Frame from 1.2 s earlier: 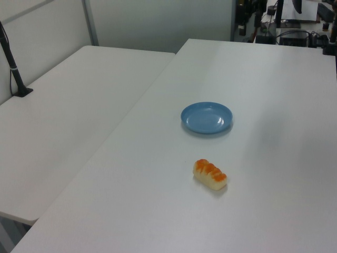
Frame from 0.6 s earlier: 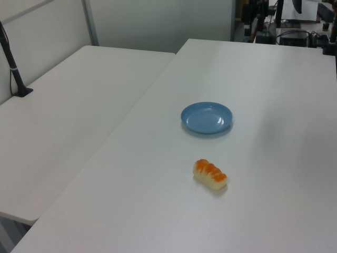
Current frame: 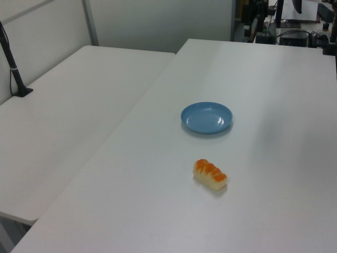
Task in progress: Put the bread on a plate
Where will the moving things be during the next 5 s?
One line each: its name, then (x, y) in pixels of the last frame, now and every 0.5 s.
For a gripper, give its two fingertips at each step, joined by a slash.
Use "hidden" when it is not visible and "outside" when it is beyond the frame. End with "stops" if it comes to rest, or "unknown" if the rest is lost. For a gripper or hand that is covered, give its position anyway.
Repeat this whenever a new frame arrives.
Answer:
bread roll with orange top: (210, 174) (210, 174) (210, 174) (210, 174) (210, 174) (210, 174) (208, 170) (205, 153) (202, 112) stops
gripper: (259, 32)/(248, 37) (254, 45)/(244, 51) (243, 66)/(236, 74) (227, 105)/(217, 117) (225, 136)/(211, 150) (220, 161)/(205, 177) (215, 174)/(204, 185) (206, 155)/(198, 162) (208, 113)/(200, 118) (211, 109)/(198, 116) (214, 90)/(198, 98)

